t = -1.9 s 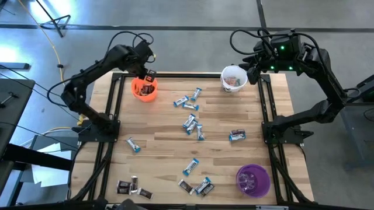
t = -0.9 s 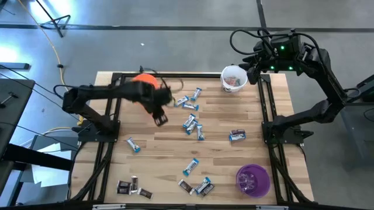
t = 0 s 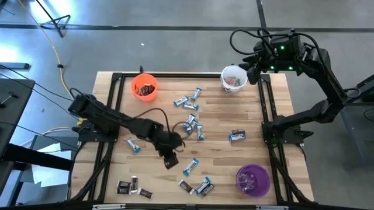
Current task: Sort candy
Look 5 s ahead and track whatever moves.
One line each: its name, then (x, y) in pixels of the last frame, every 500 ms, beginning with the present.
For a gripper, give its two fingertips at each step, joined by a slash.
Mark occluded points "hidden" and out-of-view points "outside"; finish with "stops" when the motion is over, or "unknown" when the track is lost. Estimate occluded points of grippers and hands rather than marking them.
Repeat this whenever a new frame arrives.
robot's left gripper: (174, 161)/(175, 163) (166, 173)/(166, 176) (179, 178)/(178, 182) (186, 180)/(184, 184) (187, 182)/(186, 186) (184, 184)/(183, 187) (184, 182)/(183, 186) (185, 179)/(184, 183) (185, 179)/(185, 181) (184, 179)/(184, 181) (182, 180)/(182, 181)

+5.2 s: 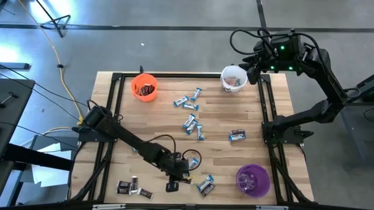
brown wrapped chocolate bar: (185, 180) (183, 161) (181, 125) hidden hidden hidden hidden (144, 91) hidden hidden (144, 91)
robot's left gripper: (182, 179)/(182, 181) (179, 161)/(179, 162) (178, 126)/(178, 127) (164, 95)/(165, 96) (151, 78)/(152, 79) (142, 81)/(143, 81) (141, 82)/(144, 82) (142, 94)/(145, 96) (143, 116)/(147, 118) (151, 142)/(155, 143) (136, 169)/(141, 170)

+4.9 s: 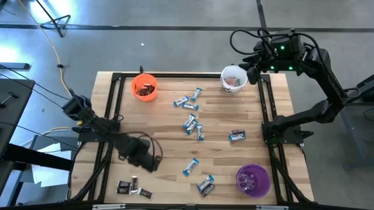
robot's left gripper: (140, 163)/(145, 165) (132, 183)/(136, 185) (132, 183)/(137, 185) (134, 184)/(139, 185) (136, 182)/(139, 183) (143, 177)/(144, 177) (154, 151)/(155, 152) (156, 113)/(157, 113) (146, 87)/(147, 87) (144, 75)/(146, 75) (146, 78)/(149, 79)

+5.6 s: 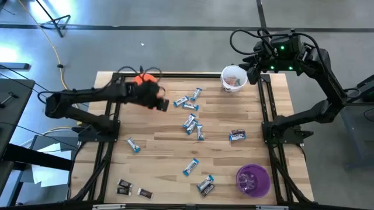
robot's left gripper: (163, 105)/(166, 105) (165, 135)/(168, 136) (151, 165)/(154, 167) (138, 189)/(137, 194) (144, 191)/(143, 195) (138, 193)/(138, 198) (138, 190)/(136, 196) (139, 189)/(137, 195) (138, 191)/(136, 198) (146, 191)/(144, 197) (148, 192)/(146, 198)

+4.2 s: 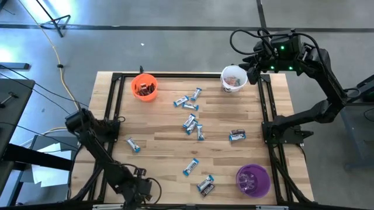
robot's left gripper: (142, 191)/(140, 198) (146, 192)/(144, 199) (148, 191)/(146, 197) (147, 191)/(147, 193) (147, 191)/(147, 192) (145, 184)/(145, 186) (143, 169)/(143, 170) (152, 128)/(152, 130) (160, 88)/(161, 89) (155, 79)/(156, 79) (145, 78)/(147, 79)

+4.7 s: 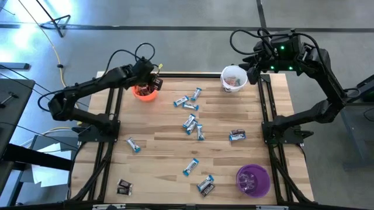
robot's left gripper: (153, 78)/(154, 78) (143, 78)/(146, 79) (144, 95)/(148, 96) (135, 119)/(139, 121) (129, 148)/(133, 150) (128, 169)/(133, 172) (131, 179)/(136, 180) (132, 176)/(134, 181) (115, 181)/(114, 187) (119, 181)/(118, 186) (124, 181)/(122, 186)

